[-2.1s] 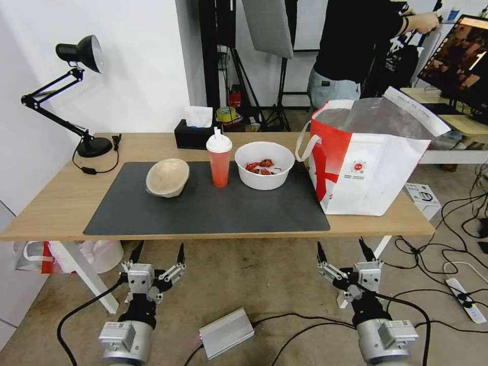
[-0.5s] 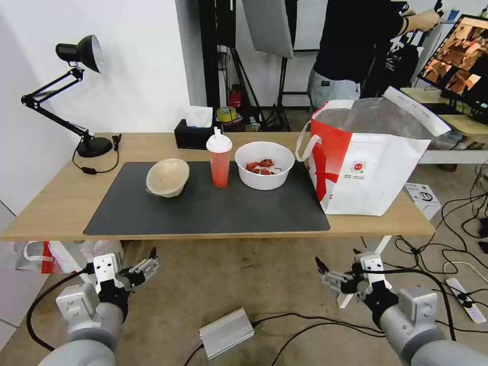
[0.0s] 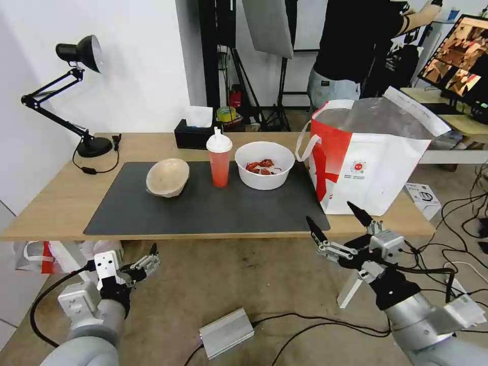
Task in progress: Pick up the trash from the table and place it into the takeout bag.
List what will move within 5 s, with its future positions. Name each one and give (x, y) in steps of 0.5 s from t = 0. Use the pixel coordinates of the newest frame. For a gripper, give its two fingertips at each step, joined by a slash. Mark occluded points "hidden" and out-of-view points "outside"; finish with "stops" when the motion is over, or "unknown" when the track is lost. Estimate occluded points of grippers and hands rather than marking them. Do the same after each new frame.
robot's left gripper: (115, 254)/(156, 244) (118, 245)/(158, 235) (122, 246)/(162, 235) (119, 247)/(158, 236) (116, 247)/(157, 236) (117, 248)/(157, 237) (116, 248)/(156, 237) (115, 248)/(156, 237) (114, 247)/(155, 236) (117, 250)/(158, 238) (119, 249)/(159, 237)
robot's right gripper: (350, 204)/(309, 218) (349, 194)/(307, 212) (331, 176)/(297, 200) (320, 160)/(289, 183) (303, 160)/(274, 184) (292, 161)/(266, 185) (283, 156)/(259, 179) (281, 159)/(259, 180) (279, 160)/(259, 178) (283, 158)/(263, 175) (284, 155)/(264, 171)

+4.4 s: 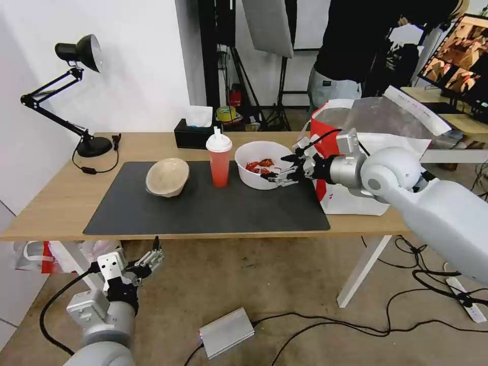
robot's left gripper: (117, 249)/(158, 238) (118, 249)/(158, 237) (120, 252)/(160, 240) (120, 253)/(160, 241) (122, 253)/(162, 241) (122, 253)/(162, 241) (123, 254)/(162, 243) (125, 254)/(164, 243) (127, 253)/(167, 242) stops
robot's right gripper: (283, 158)/(263, 175) (285, 155)/(264, 171) (279, 156)/(259, 172) (267, 153)/(248, 170) (265, 156)/(247, 173) (266, 158)/(249, 175) (266, 163)/(250, 181) (264, 163)/(248, 181) (264, 158)/(248, 176) (265, 159)/(249, 176) (268, 160)/(252, 177)

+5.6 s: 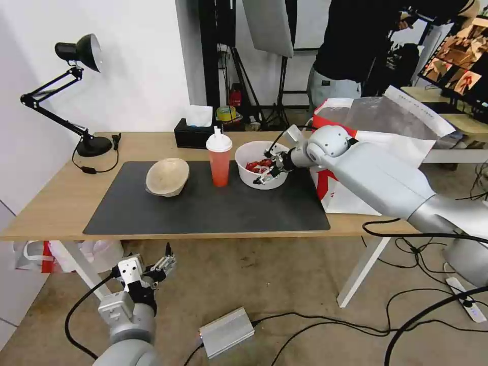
white plastic bowl with red food scraps: (264, 165) (264, 165) (264, 165) (264, 165) (265, 165) (269, 165) (271, 165) (272, 165) (271, 164) (269, 164) (274, 165)
robot's left gripper: (131, 256)/(169, 244) (137, 252)/(175, 241) (140, 252)/(178, 241) (141, 252)/(179, 241) stops
robot's right gripper: (271, 167)/(255, 182) (272, 169)/(257, 184) (273, 172)/(258, 186) (273, 174)/(257, 187) (272, 174)/(256, 185) (270, 175)/(254, 185) (268, 171)/(253, 181) (262, 174)/(255, 179) (258, 178)/(258, 178) (256, 179)/(256, 179) (255, 169)/(255, 169)

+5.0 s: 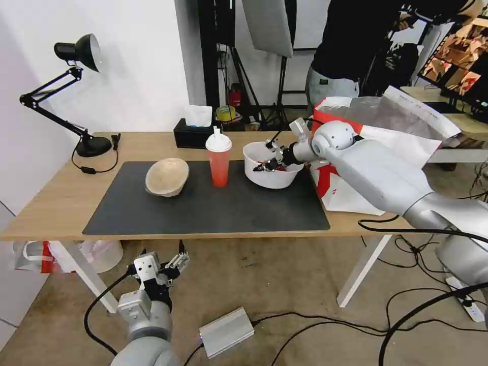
white plastic bowl with red food scraps: (274, 165) (271, 162) (267, 155) (263, 148) (259, 140) (256, 132) (256, 125) (259, 118) (262, 110) (259, 95) (255, 77)
robot's right gripper: (255, 169)/(255, 169) (253, 160)/(253, 160) (249, 148)/(249, 148) (245, 142)/(245, 142) (239, 137)/(239, 137) (235, 124)/(235, 124) (238, 122)/(238, 122) (242, 119)/(242, 119) (244, 103)/(244, 103) (242, 84)/(241, 84) (236, 63)/(235, 63)

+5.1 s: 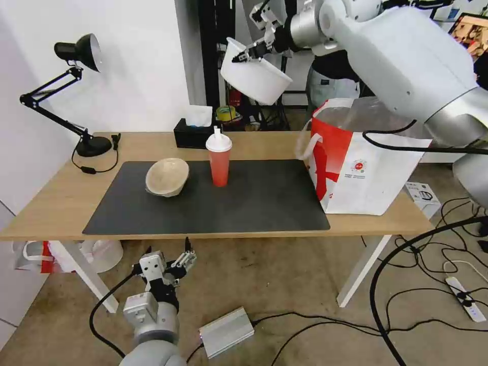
white plastic bowl with red food scraps: (255, 73) (260, 57) (276, 58) (298, 62) (322, 68) (345, 81) (354, 95) (357, 106) (358, 114) (358, 119) hidden
robot's right gripper: (235, 58)/(235, 58) (239, 41)/(239, 41) (256, 42)/(256, 42) (276, 44)/(276, 44) (302, 54)/(302, 54) (330, 68)/(330, 68) (339, 82)/(339, 82) (341, 95)/(341, 95) (341, 106)/(341, 106) (341, 108)/(341, 108) (346, 103)/(336, 107)

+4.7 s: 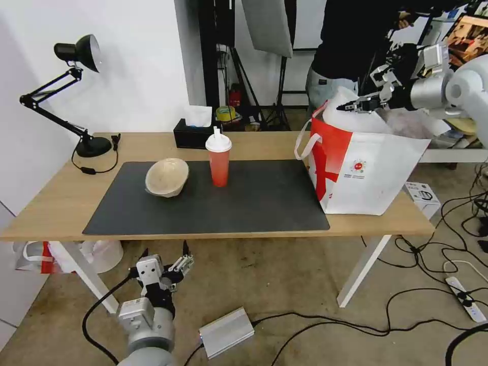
robot's left gripper: (146, 252)/(186, 242) (146, 252)/(186, 242) (143, 252)/(184, 242) (138, 253)/(178, 242) (136, 253)/(177, 242) (138, 253)/(179, 243) (138, 255)/(179, 245) (131, 257)/(173, 246) (130, 258)/(173, 247) (127, 256)/(170, 244) (122, 252)/(166, 241)
robot's right gripper: (343, 106)/(339, 108) (350, 102)/(336, 108) (365, 88)/(342, 101) (376, 58)/(345, 74) (398, 46)/(356, 61) (400, 57)/(354, 68) (407, 95)/(358, 100) (403, 121)/(355, 122) (394, 158)/(348, 158) (376, 190)/(332, 191) (361, 211)/(318, 215)

